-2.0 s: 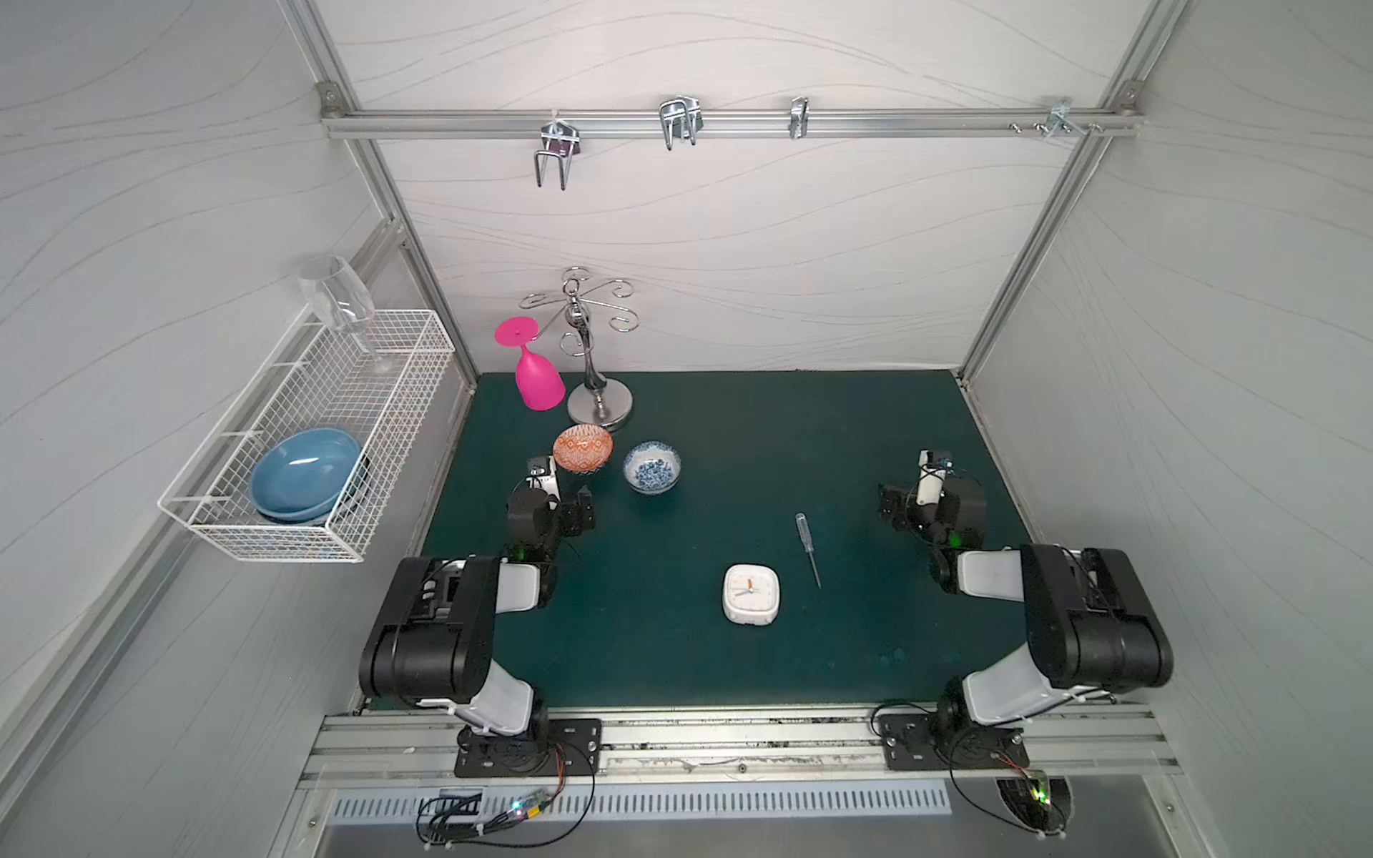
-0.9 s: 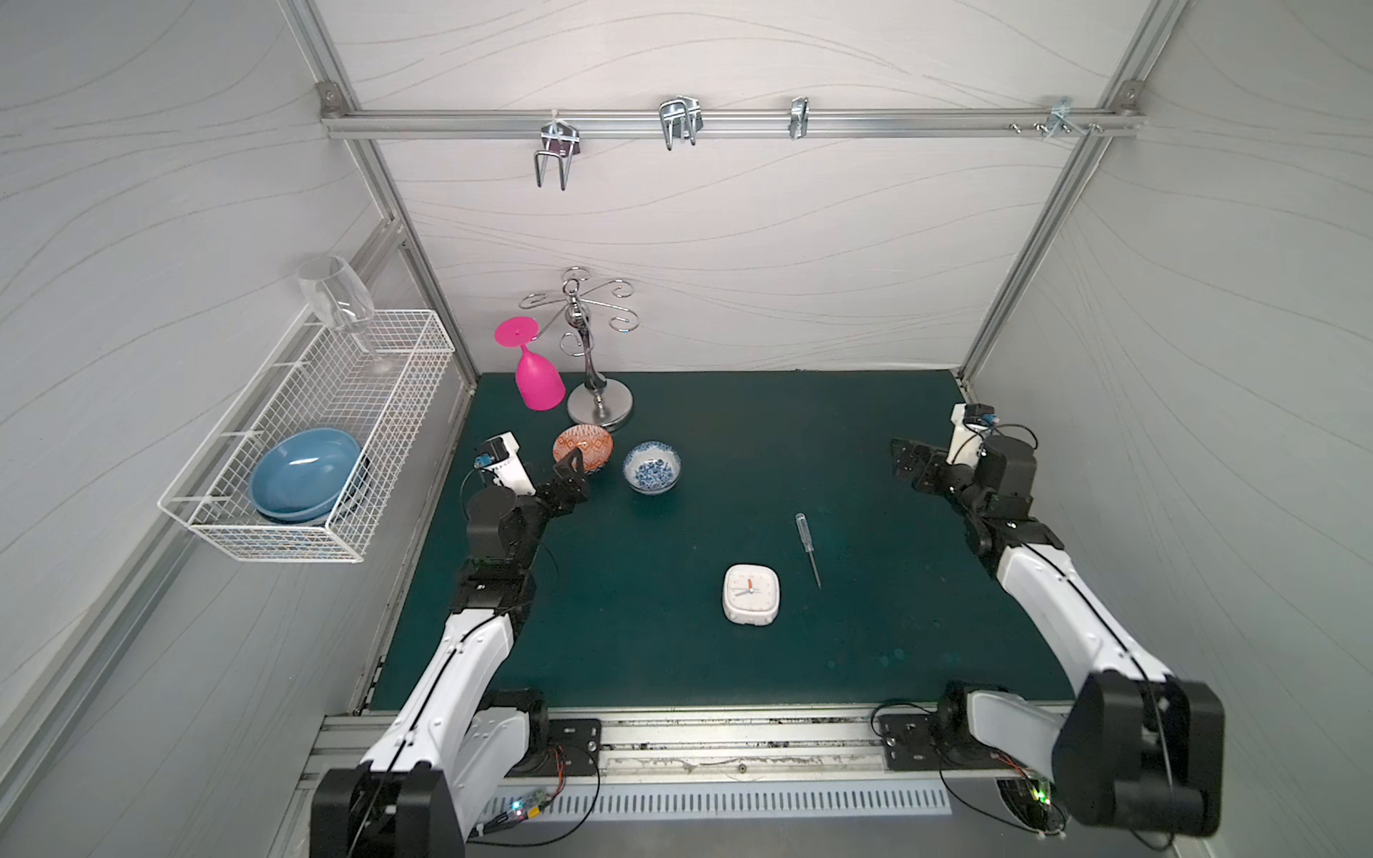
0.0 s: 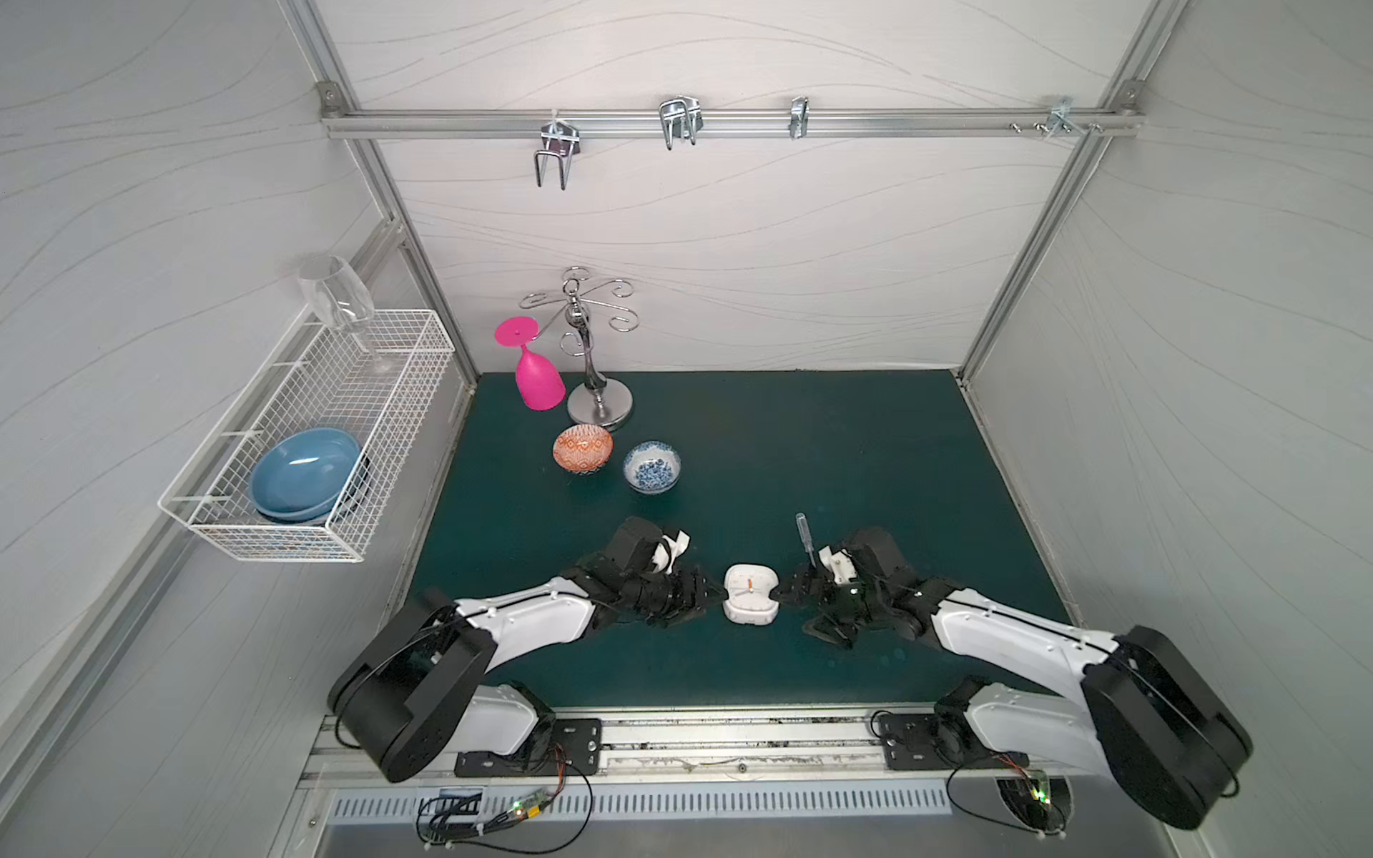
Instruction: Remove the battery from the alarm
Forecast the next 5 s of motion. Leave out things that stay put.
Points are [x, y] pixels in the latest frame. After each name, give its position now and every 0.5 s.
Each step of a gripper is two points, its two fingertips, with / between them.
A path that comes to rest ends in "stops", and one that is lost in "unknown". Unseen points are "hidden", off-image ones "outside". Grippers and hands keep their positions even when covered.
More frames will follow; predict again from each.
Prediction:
white square alarm clock: [751, 594] [751, 592] [755, 581] [772, 566] [766, 534] [747, 545] [729, 556] [710, 566] [718, 573] [727, 579] [737, 582]
left gripper: [721, 601]/[712, 581] [734, 594]/[723, 579] [734, 581]/[723, 566] [734, 588]/[725, 573] [704, 562]/[686, 541] [701, 568]/[691, 542] [698, 573]/[696, 543] [695, 579]/[701, 545] [706, 582]/[713, 554] [717, 584]/[725, 563] [726, 584]/[736, 567]
right gripper: [804, 628]/[772, 592] [779, 618]/[749, 575] [777, 609]/[747, 575] [792, 594]/[770, 568] [766, 560]/[785, 521] [755, 569]/[767, 534] [744, 578]/[748, 547] [734, 588]/[729, 560] [754, 582]/[750, 560] [773, 576]/[771, 560] [781, 575]/[779, 562]

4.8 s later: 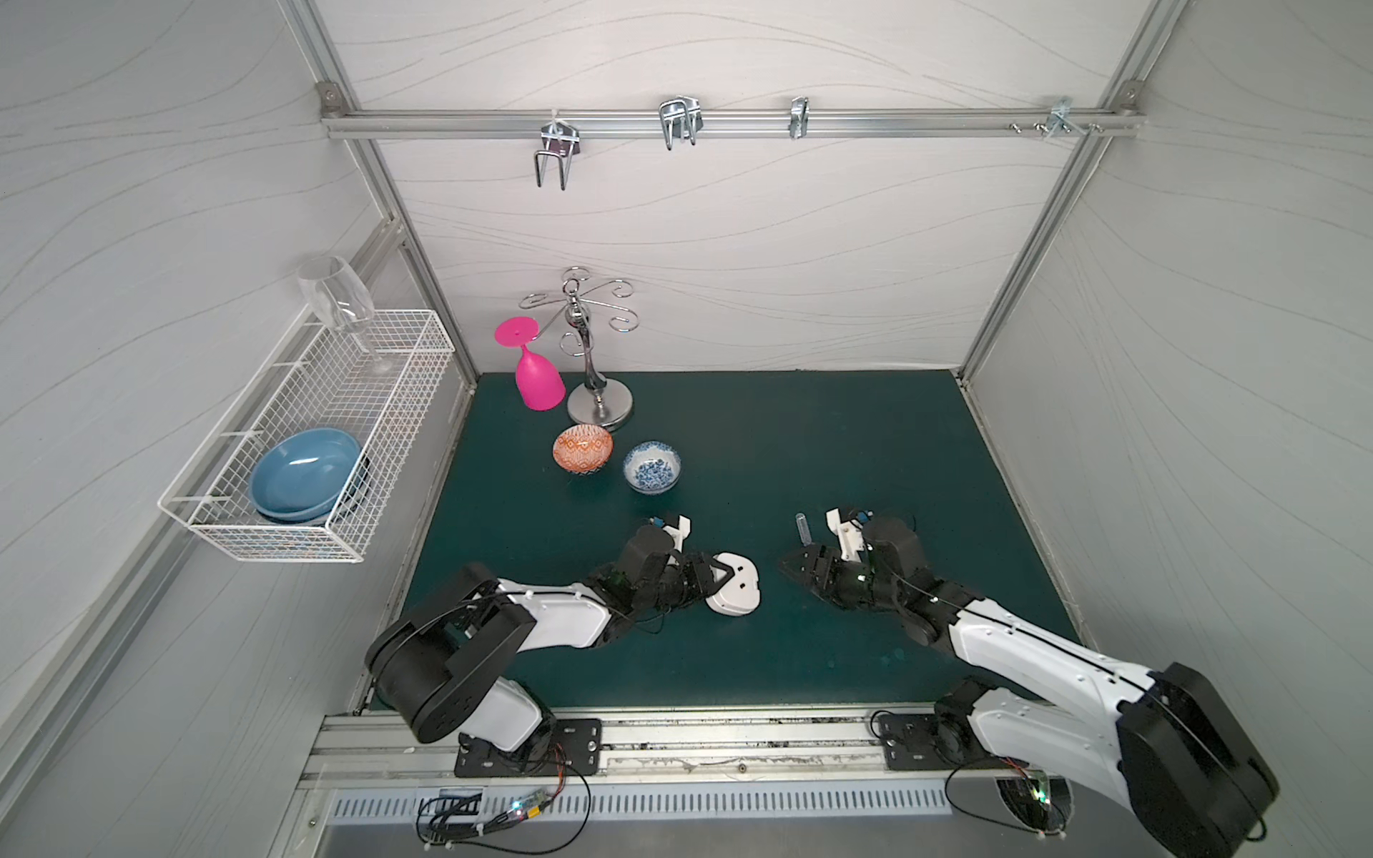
right gripper: [785, 573]/[783, 560] [775, 579]/[772, 566] [765, 579]/[762, 566] stops

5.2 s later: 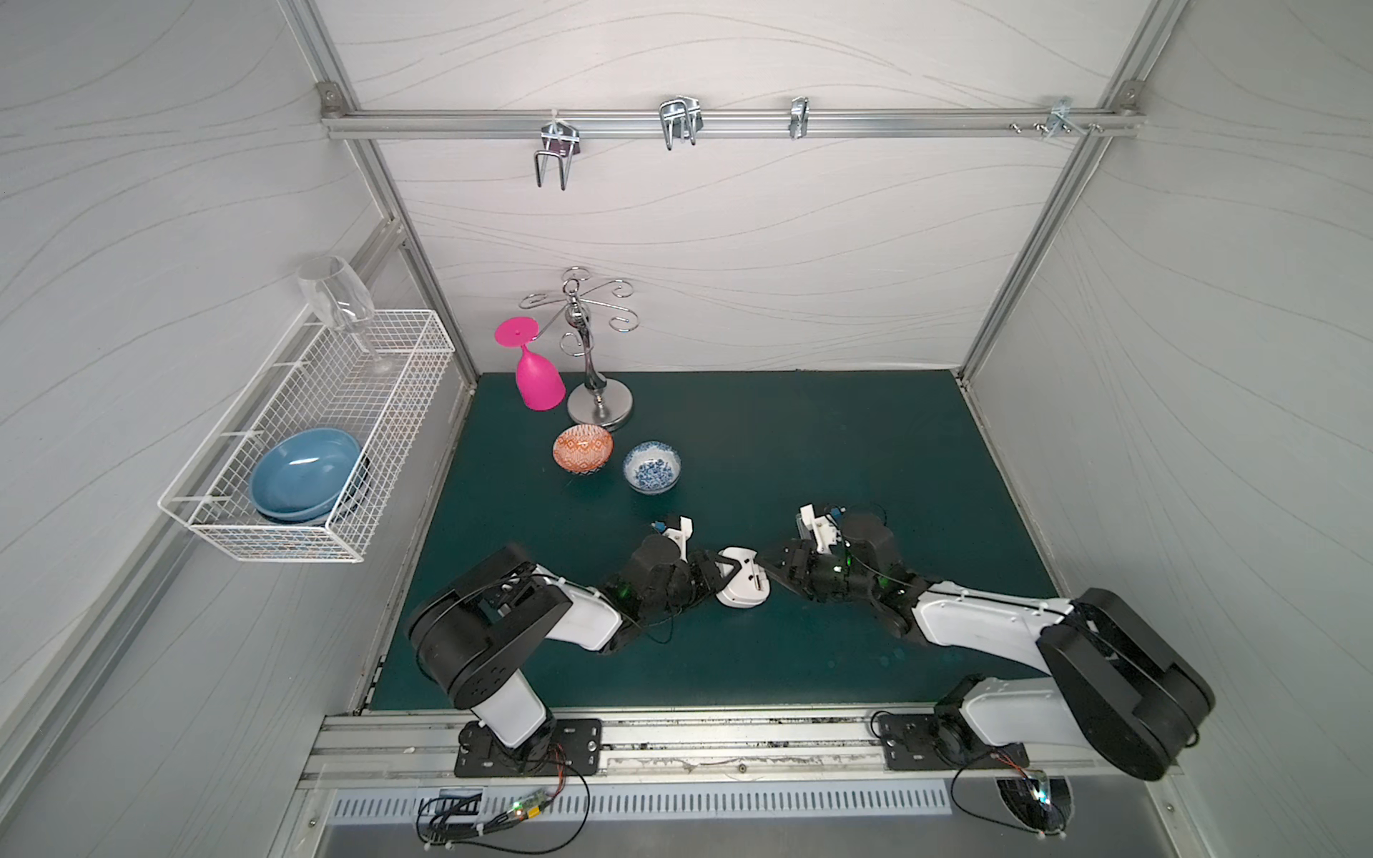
white square alarm clock: [742, 577] [742, 577] [738, 580] [732, 584] [720, 582] [705, 578] [710, 576] [724, 569] [737, 564] stops
small white battery cover: [749, 560] [750, 561] [752, 567] [753, 576] [751, 586] hidden [778, 576] stops
left gripper: [727, 581]/[740, 564] [729, 580]/[742, 564] [723, 580]/[735, 565] [712, 583]/[723, 566] [678, 595]/[685, 576] [649, 620]/[654, 602] [657, 616]/[665, 603] [681, 588]/[687, 571] [688, 579]/[688, 557] [729, 588]/[738, 565] [761, 594]/[774, 573]
right gripper: [766, 571]/[757, 560] [760, 578]/[754, 566] [755, 586]/[751, 573] [750, 593]/[748, 580] [723, 611]/[719, 600] [723, 608]/[711, 595] [789, 569]/[776, 552] [824, 548]/[817, 534] [819, 540]/[810, 530] [813, 538]/[805, 524] [807, 543]/[801, 524]

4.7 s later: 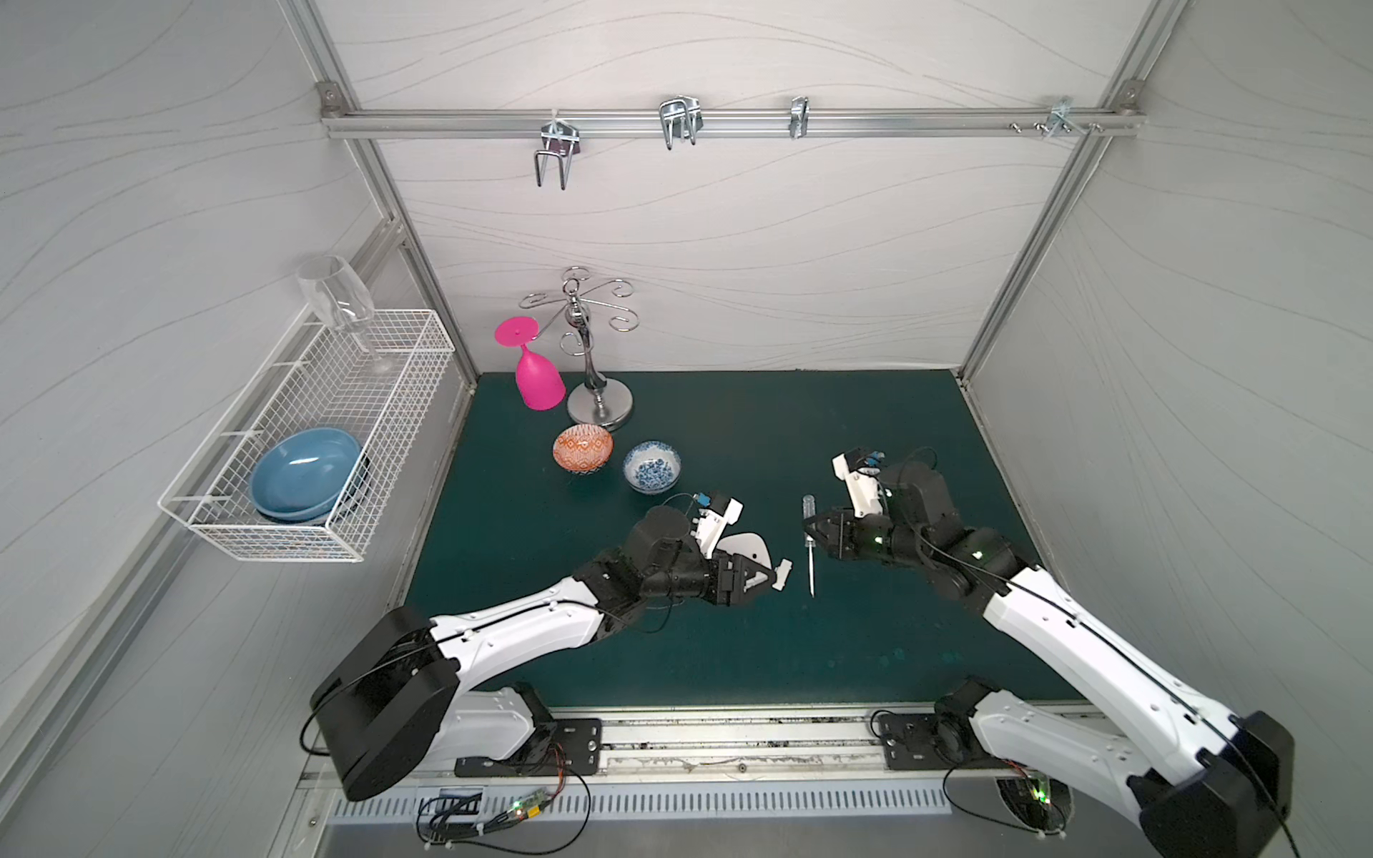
clear-handled screwdriver: [809, 541] [795, 546] [781, 551] [785, 549] [804, 545] [793, 541] [781, 538] [780, 540] [780, 544] [786, 539] [789, 535]
left gripper: [755, 596]/[770, 575] [765, 593]/[777, 572] [775, 590]/[783, 568] [772, 590]/[783, 573] [751, 597]/[764, 580] [735, 591]/[743, 572] [723, 584]/[726, 565] stops
right gripper: [811, 538]/[804, 521] [805, 546]/[799, 527] [798, 553]/[794, 532] [781, 566]/[781, 545] [798, 557]/[794, 539] [789, 552]/[784, 536] [779, 549]/[772, 534] [778, 550]/[772, 535] [779, 553]/[772, 538] [788, 549]/[781, 534] [793, 544]/[788, 529]

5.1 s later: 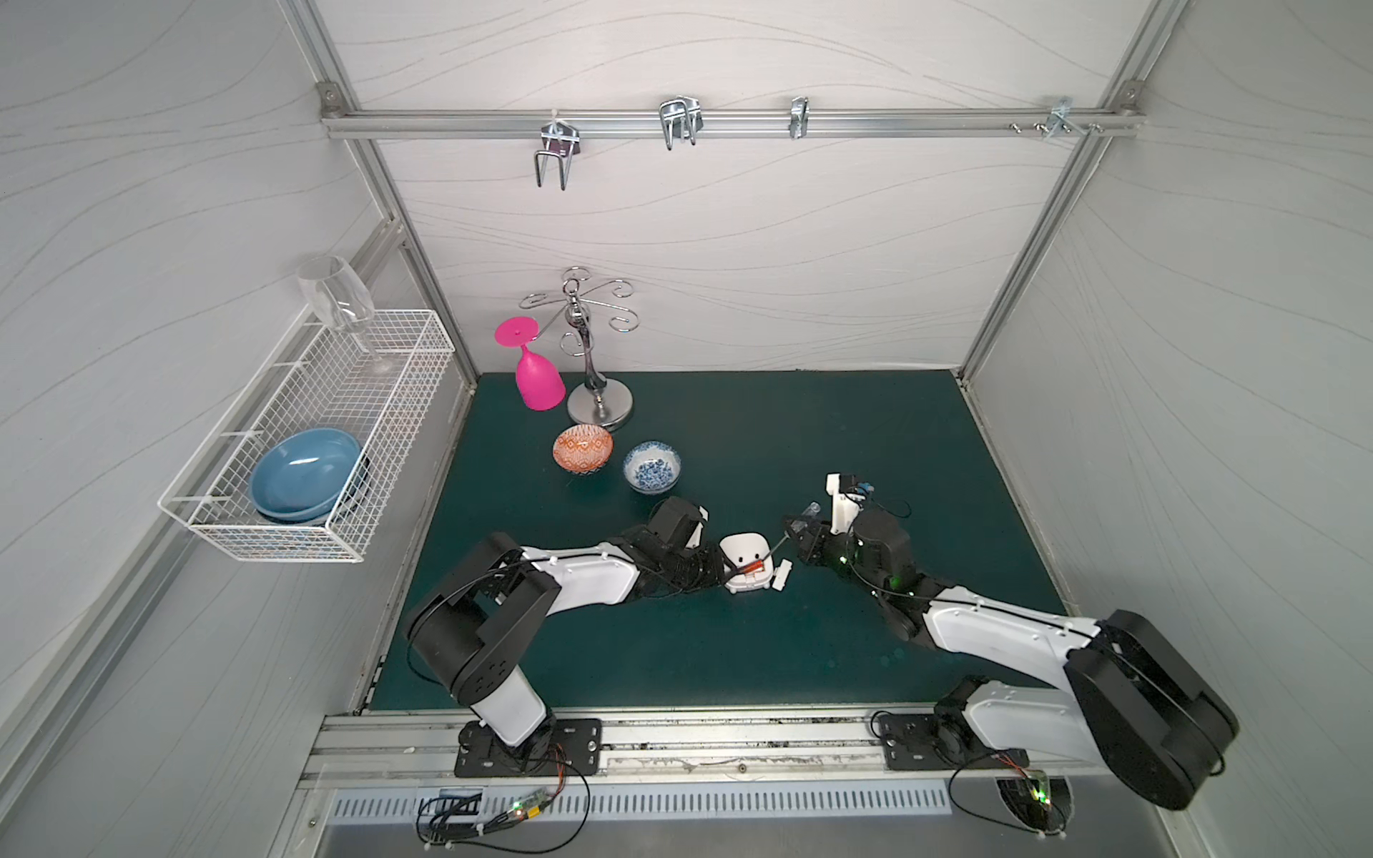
red battery: [749, 568] [754, 568] [757, 568] [757, 568] [757, 568] [757, 568] [757, 568] [757, 568] [757, 568] [757, 571] [787, 532]
clear-handled screwdriver: [789, 534] [838, 542] [877, 551] [869, 556] stops
right gripper: [794, 543]/[789, 528] [841, 544]/[835, 530] [879, 546]/[868, 535] [874, 549]/[859, 543] [874, 550]/[852, 546] [843, 553]/[821, 542] [795, 569]/[778, 555] [771, 578]/[758, 565] [768, 577]/[755, 564] [772, 575]/[762, 562] [811, 543]/[796, 528]

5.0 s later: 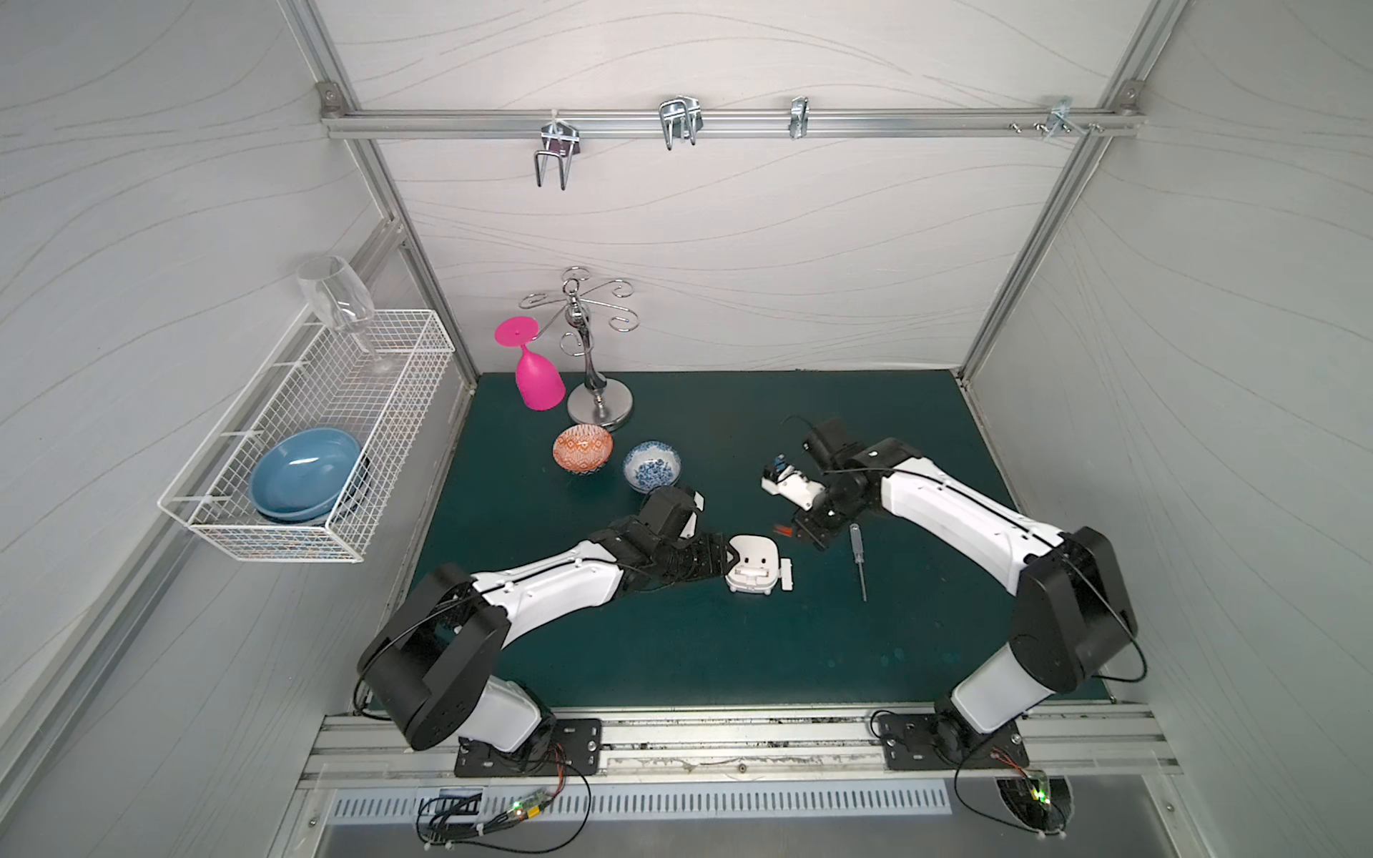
red battery: [787, 532] [821, 544] hidden hidden hidden [835, 549] hidden hidden hidden hidden [835, 549]
left gripper: [729, 573]/[738, 556] [734, 560]/[744, 546] [742, 535]/[753, 523] [753, 525]/[764, 514] [743, 542]/[756, 531] [722, 565]/[737, 553] [708, 576]/[722, 562] [697, 577]/[710, 562] [697, 577]/[710, 562] [693, 579]/[706, 562] [727, 596]/[742, 577]
right gripper: [811, 543]/[796, 528] [834, 550]/[819, 540] [830, 560]/[818, 546] [797, 589]/[784, 568] [786, 597]/[771, 575] [783, 575]/[769, 559] [780, 570]/[767, 559] [781, 579]/[768, 571] [783, 581]/[770, 573] [783, 577]/[770, 571] [800, 545]/[792, 530]

